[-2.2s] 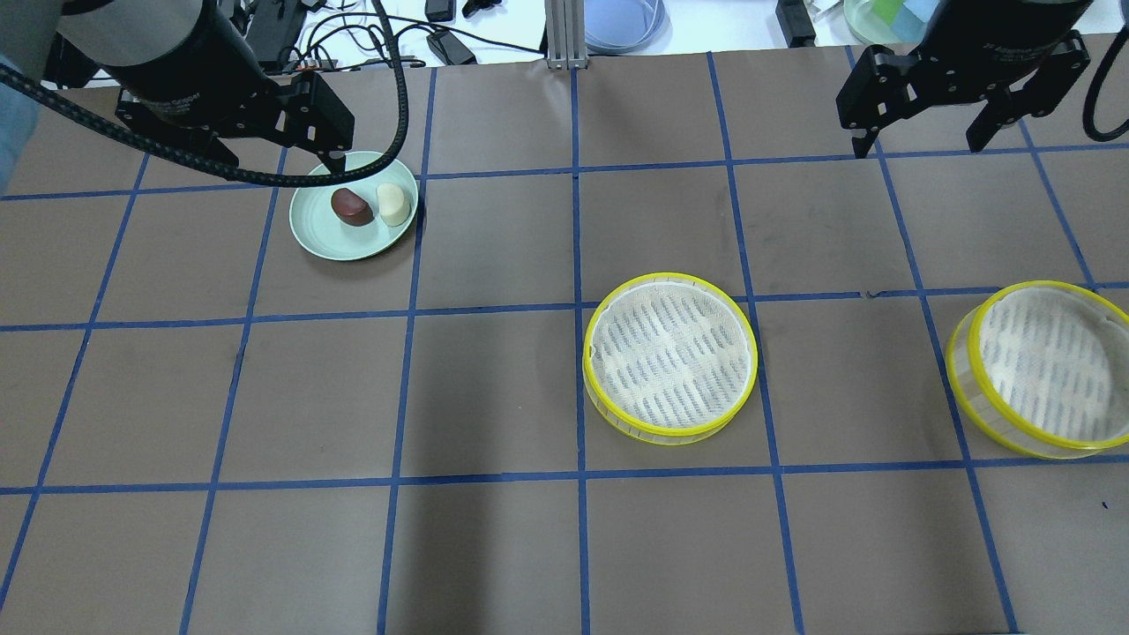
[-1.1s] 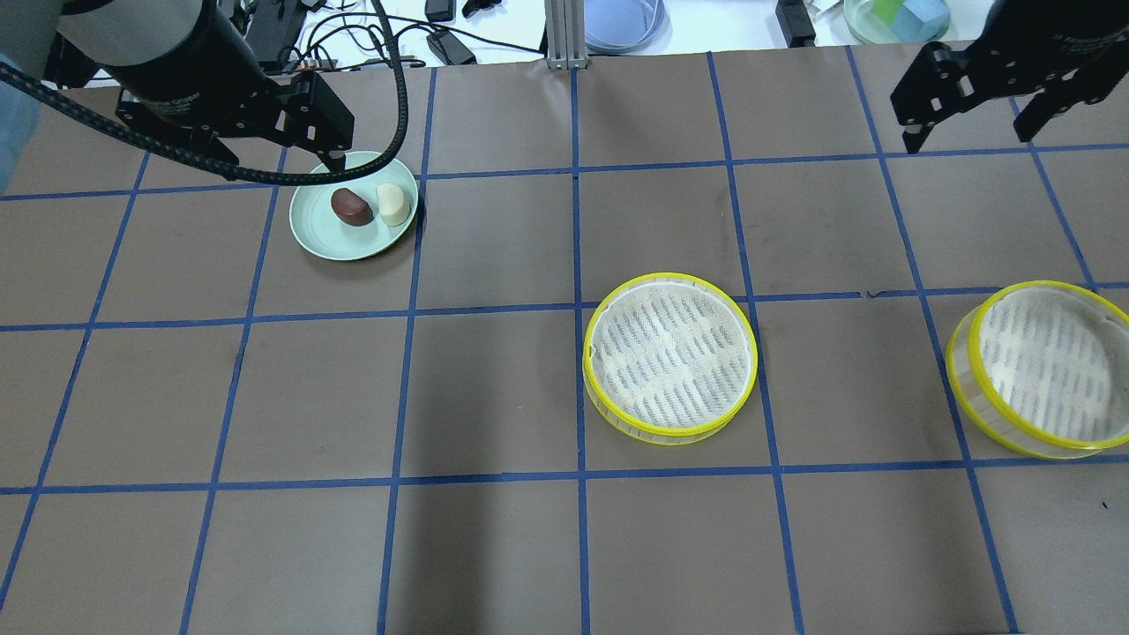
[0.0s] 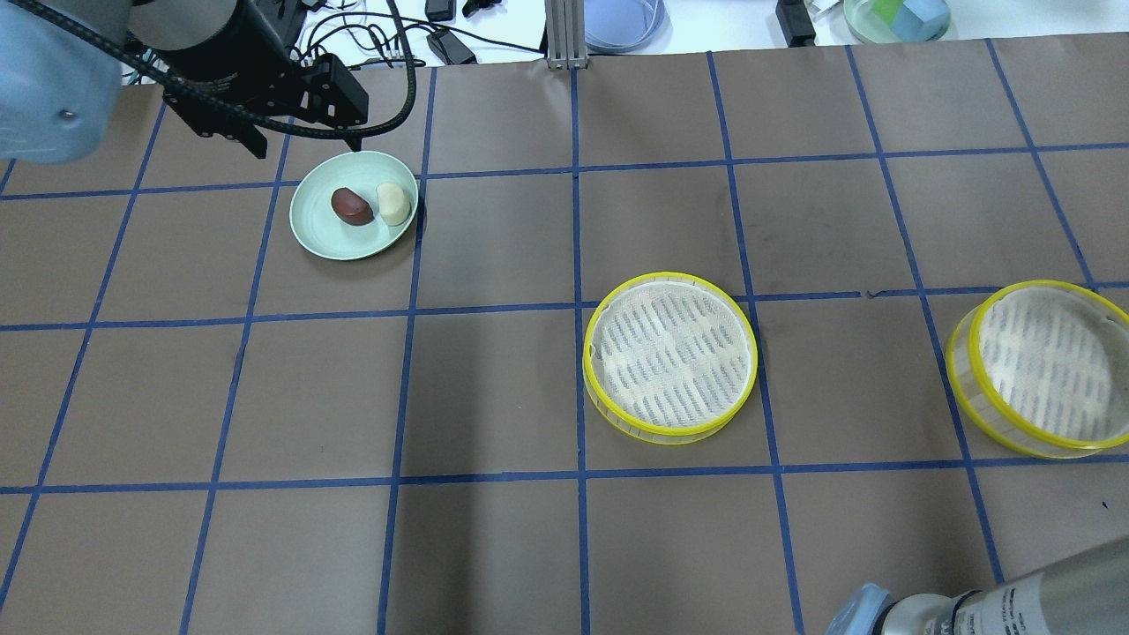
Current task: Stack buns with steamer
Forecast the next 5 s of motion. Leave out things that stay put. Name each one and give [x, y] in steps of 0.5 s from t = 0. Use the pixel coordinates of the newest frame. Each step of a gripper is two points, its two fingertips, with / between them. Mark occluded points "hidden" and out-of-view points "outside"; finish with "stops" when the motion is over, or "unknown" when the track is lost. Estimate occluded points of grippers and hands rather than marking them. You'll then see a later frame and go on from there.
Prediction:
white bun: [393, 205] [393, 205] [393, 205] [393, 205] [393, 205] [393, 205] [396, 205] [399, 207] [410, 213] [469, 228] [528, 243]
yellow-rimmed steamer tray: [1044, 369] [1044, 369] [1044, 369] [1054, 354] [1073, 325] [1071, 263] [1046, 231] [1017, 221] [1000, 228] [997, 240] [994, 252]
robot's left gripper: [268, 154]/[355, 147] [317, 144]/[389, 138] [344, 166]/[405, 159] [365, 193]/[420, 186] [371, 196]/[423, 185] [374, 198]/[422, 188] [377, 198]/[419, 190] [389, 200]/[410, 196] [392, 198]/[399, 197] [388, 190]/[391, 190] [456, 195]/[459, 194]
robot's right gripper: outside [1116, 336]/outside [1115, 357]/outside [1125, 356]/outside outside outside outside [1125, 183]/outside [1101, 215]/[1109, 212] [1093, 223]/[1102, 221] [1091, 224]/[1100, 221]

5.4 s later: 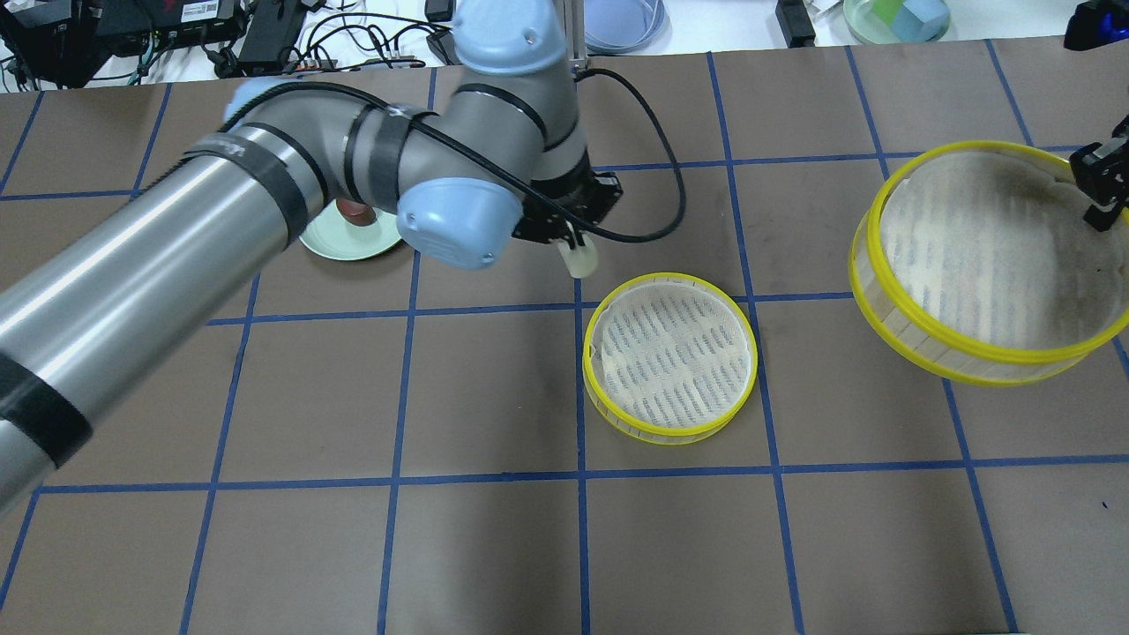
white bun: [579, 256] hidden hidden hidden [723, 381] hidden hidden hidden hidden hidden hidden
yellow-rimmed steamer tray: [991, 263] [991, 263] [991, 263] [976, 261] [907, 255] [833, 273] [754, 312] [697, 338] [688, 337] [679, 335] [676, 336]
robot's left gripper: [566, 238]/[570, 237] [653, 328]/[657, 326] [643, 351]/[685, 335] [626, 344]/[691, 319] [530, 262]/[598, 235] [379, 198]/[446, 184] [335, 203]/[397, 194] [342, 217]/[400, 210] [340, 222]/[396, 217] [331, 217]/[383, 214] [342, 216]/[377, 214]
robot's right gripper: [1092, 225]/[1100, 222] [1092, 225]/[1101, 223] [1092, 226]/[1100, 223] [1090, 225]/[1099, 223] [1054, 221]/[1062, 218] [885, 235]/[893, 233] [796, 286]/[803, 284] [774, 312]/[780, 310] [754, 318]/[760, 315] stops

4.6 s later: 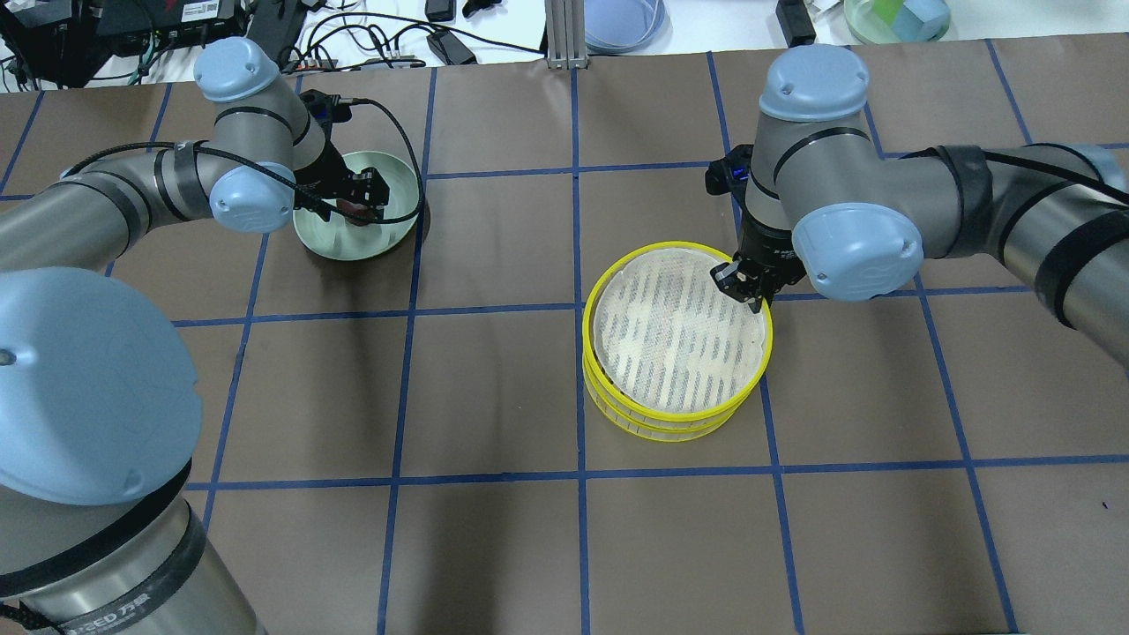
brown bun: [353, 206] [355, 209] [354, 205] [369, 194] [423, 202] [496, 218] [594, 283] [662, 328] stops
robot's left gripper: [331, 216]/[383, 213] [348, 216]/[373, 215] [354, 210]/[360, 210] [363, 196]/[369, 196] [434, 202]/[441, 200] [563, 261]/[571, 259] [642, 313]/[650, 311] [647, 329]/[677, 320] [618, 305]/[694, 289] [490, 222]/[570, 213] [317, 174]/[406, 164]
robot's right gripper: [751, 310]/[758, 308] [748, 315]/[754, 313] [745, 318]/[752, 316] [732, 314]/[768, 303] [745, 233]/[826, 212] [796, 163]/[893, 150] [846, 129]/[948, 125] [847, 111]/[949, 114] [829, 133]/[930, 135] [803, 152]/[904, 153] [797, 164]/[898, 165]

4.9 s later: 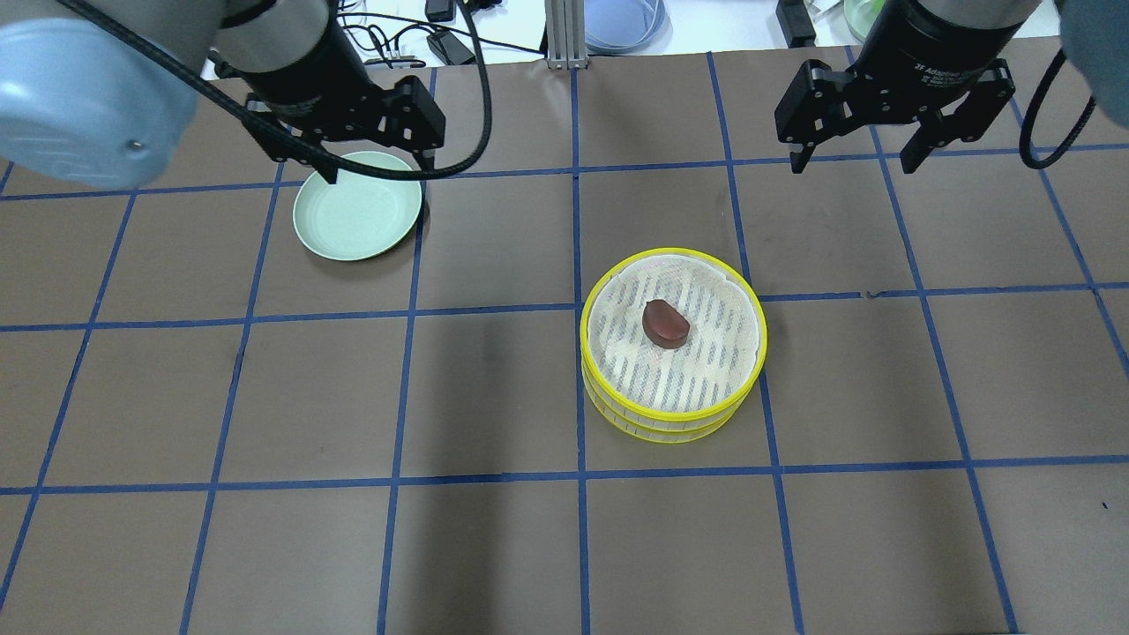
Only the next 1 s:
robot's left gripper: [348, 179]/[435, 171] [267, 168]/[361, 160] [249, 180]/[344, 174]

